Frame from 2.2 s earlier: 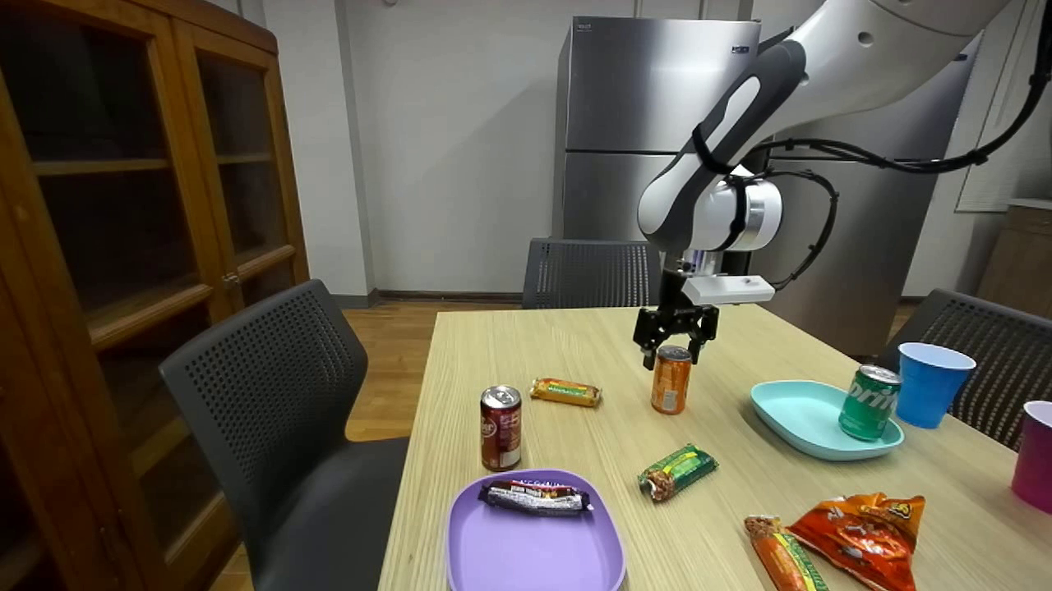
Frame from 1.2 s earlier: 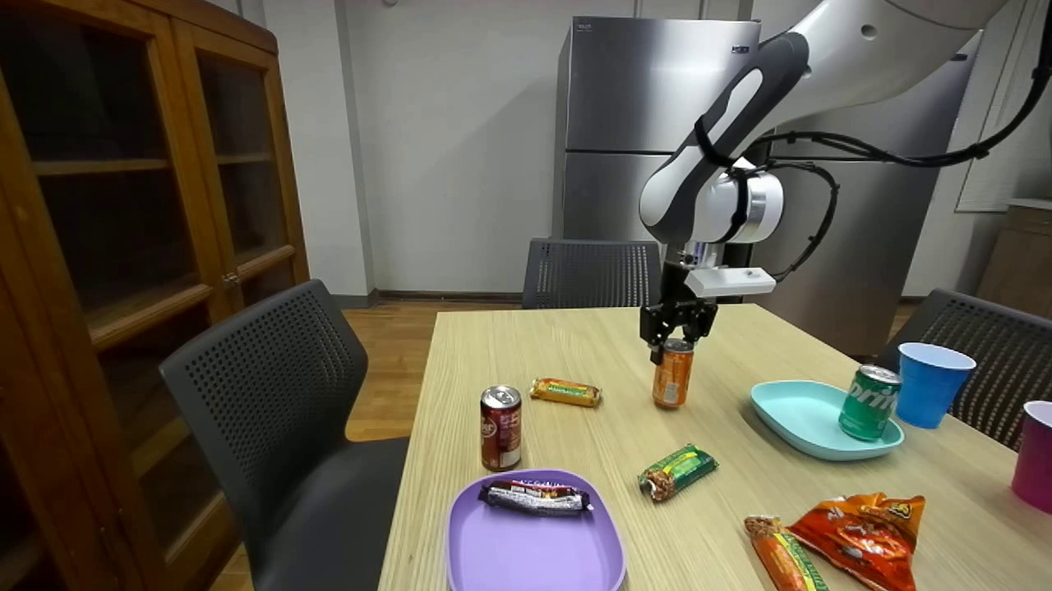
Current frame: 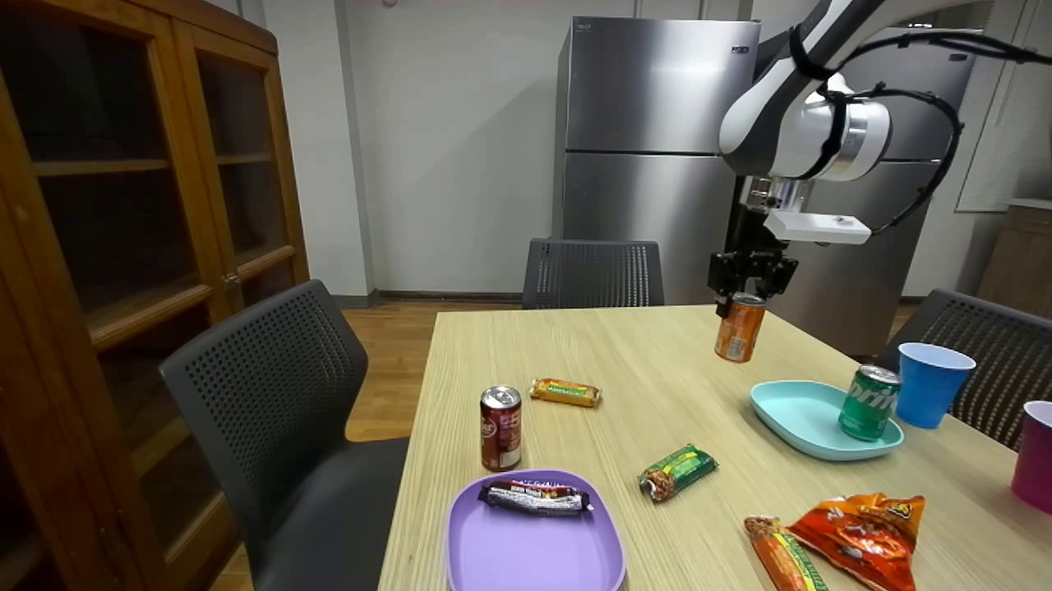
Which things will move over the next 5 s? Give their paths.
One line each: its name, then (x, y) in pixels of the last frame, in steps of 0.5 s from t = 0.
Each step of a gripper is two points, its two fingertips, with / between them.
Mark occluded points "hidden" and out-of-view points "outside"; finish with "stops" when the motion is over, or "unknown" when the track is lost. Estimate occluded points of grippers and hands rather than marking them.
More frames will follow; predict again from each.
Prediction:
orange soda can: (740, 327) (771, 338) (802, 350) (802, 363) (800, 373) stops
gripper: (753, 316)/(724, 318) (793, 324)/(761, 323) (820, 339)/(786, 337) (820, 355)/(785, 353) (818, 364)/(783, 360) (823, 360)/(775, 356) (826, 330)/(773, 326) (822, 299)/(770, 296) (792, 310)/(741, 309) (758, 346)/(708, 347) (730, 375)/(672, 373)

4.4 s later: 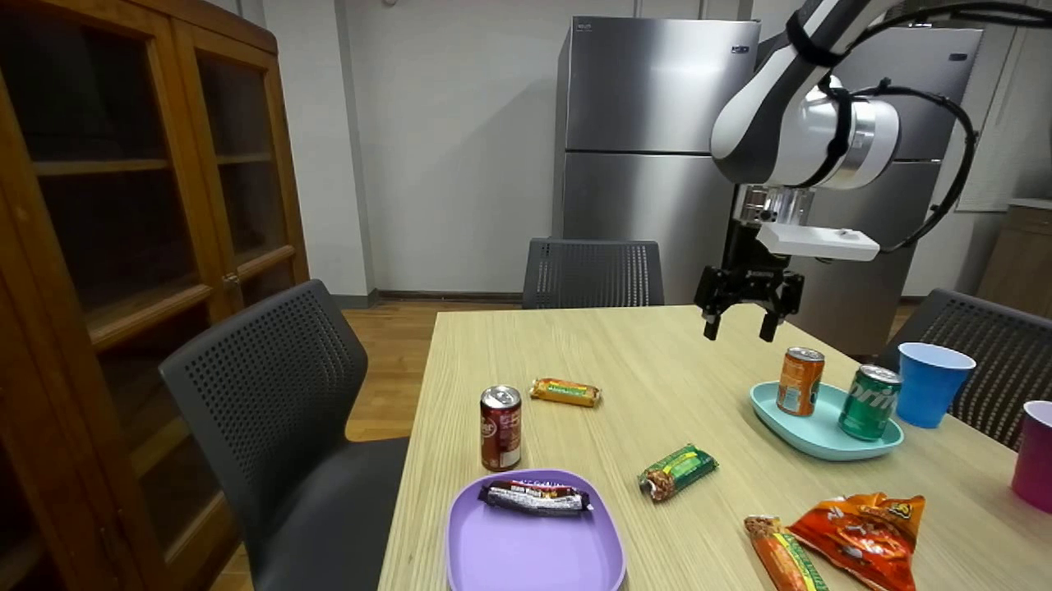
green granola bar: (677, 473) (677, 473) (677, 473) (677, 473) (677, 473) (677, 473) (677, 473) (678, 474) (665, 469) (645, 460) (624, 456)
gripper: (763, 339)/(714, 340) (736, 369)/(680, 369) (720, 398)/(655, 388) (726, 423)/(659, 408) (726, 453)/(659, 435) (722, 469)/(657, 448) (721, 476)/(657, 455) (699, 478)/(668, 467) (693, 475)/(670, 467) (669, 459)/(646, 454) (634, 453)/(610, 451)

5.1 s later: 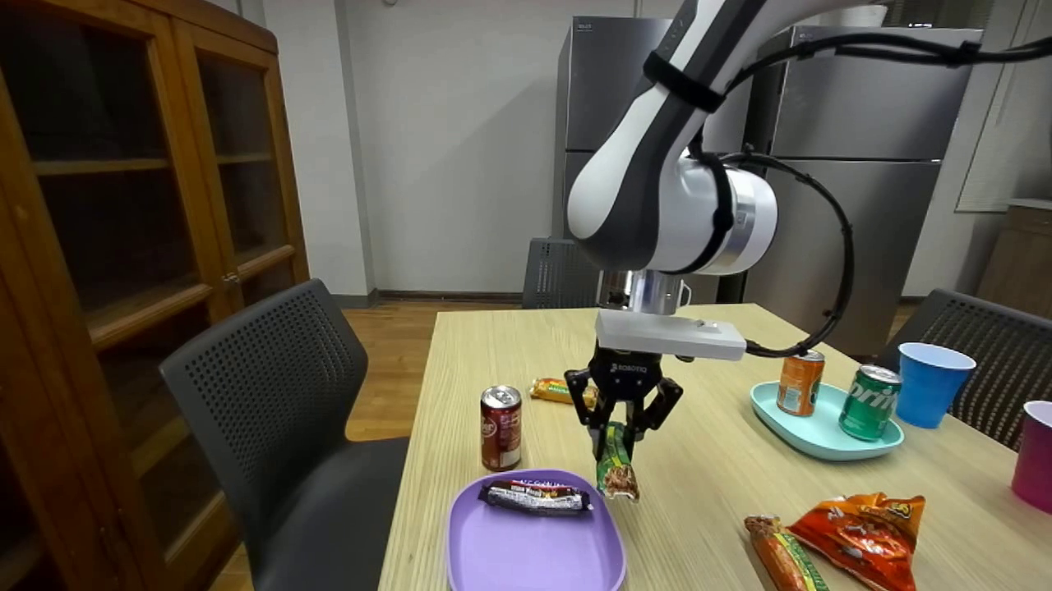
green granola bar: (616, 461) (598, 482) (590, 504) (589, 519) (580, 527) (567, 528) (561, 533) (561, 543) stops
gripper: (624, 457)/(600, 457) (599, 473)/(578, 480) (595, 492)/(579, 504) (594, 508)/(582, 524) (586, 517)/(575, 534) (573, 516)/(562, 533) (569, 516)/(557, 534) (575, 492)/(545, 533) (579, 462)/(545, 503) (597, 420)/(562, 450) (598, 417)/(563, 447)

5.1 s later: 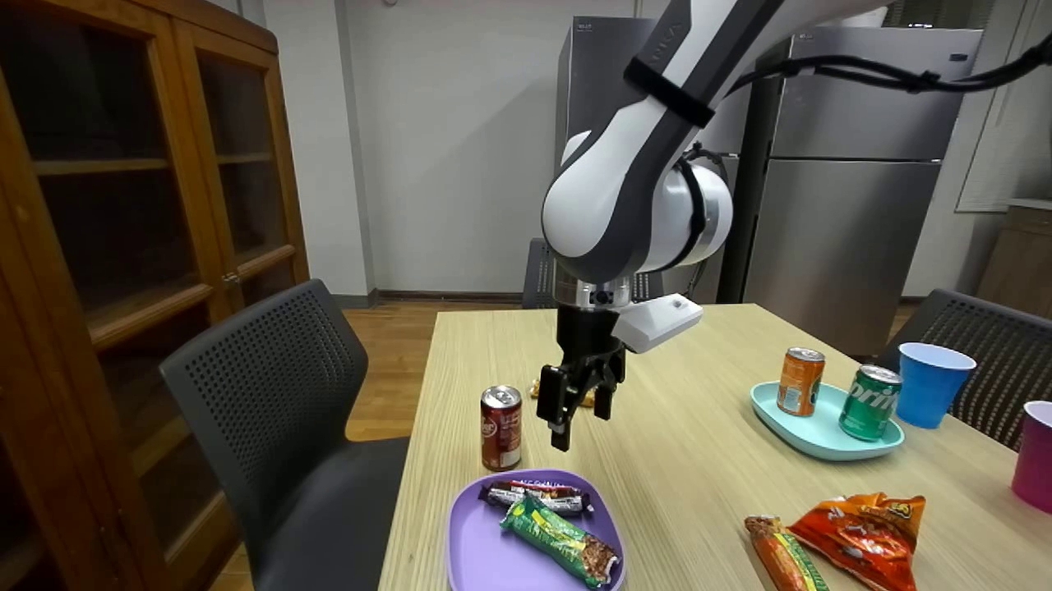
gripper: (598, 417)/(563, 447) (596, 404)/(562, 433) (606, 384)/(578, 412) (594, 379)/(569, 406) (587, 376)/(564, 402) (585, 376)/(562, 401) (583, 379)/(560, 403) (579, 382)/(559, 404) (573, 390)/(563, 401) (573, 388)/(563, 399) (578, 372)/(568, 384)

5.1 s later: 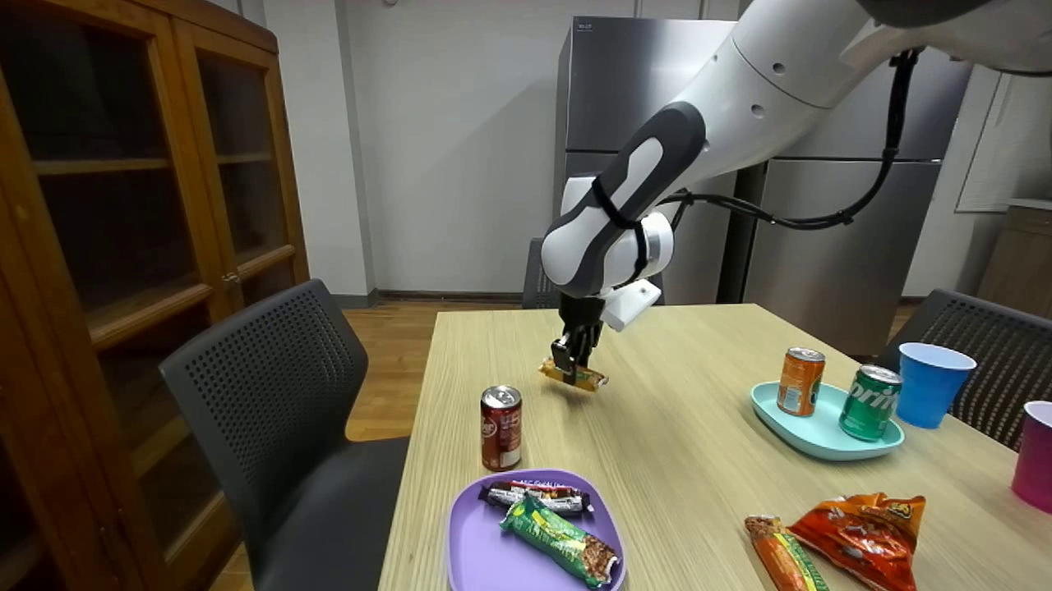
yellow granola bar: (574, 374) (587, 376) (606, 382) (623, 390) (617, 400) (606, 422) (569, 453) (536, 490) (530, 517) (528, 540) (515, 549)
gripper: (579, 372)/(570, 383) (593, 373)/(583, 385) (616, 379)/(607, 391) (630, 386)/(622, 400) (624, 395)/(615, 410) (614, 417)/(605, 434) (577, 446)/(568, 467) (546, 479)/(533, 502) (541, 507)/(524, 529) (542, 531)/(523, 554) (527, 538)/(507, 560)

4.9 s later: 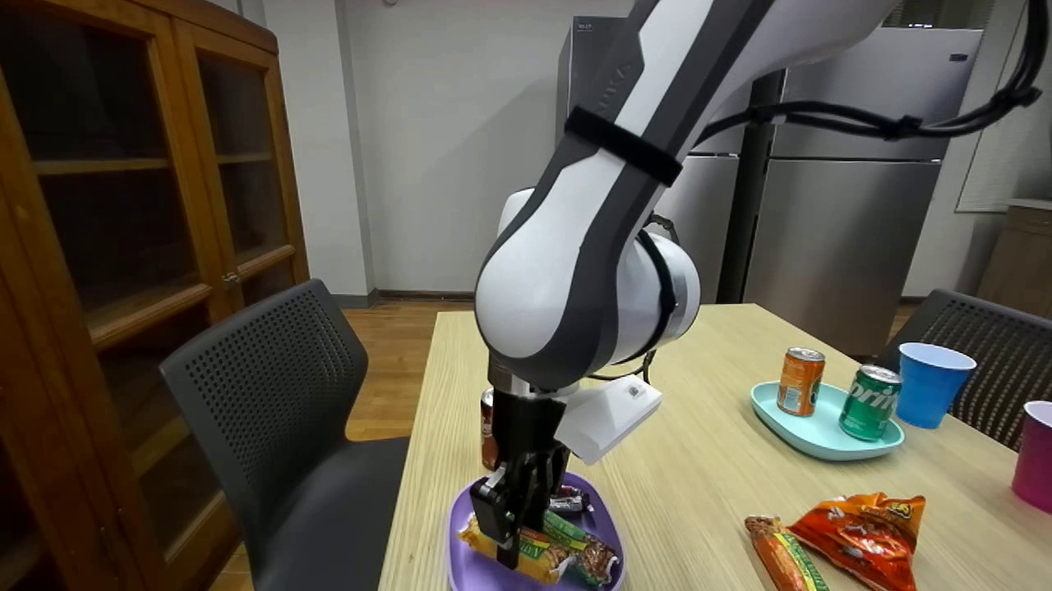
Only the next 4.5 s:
gripper: (530, 538)/(510, 561) (521, 529)/(492, 559) (520, 487)/(474, 529) (533, 437)/(488, 472) (542, 410)/(494, 439) (535, 399)/(485, 429) stops

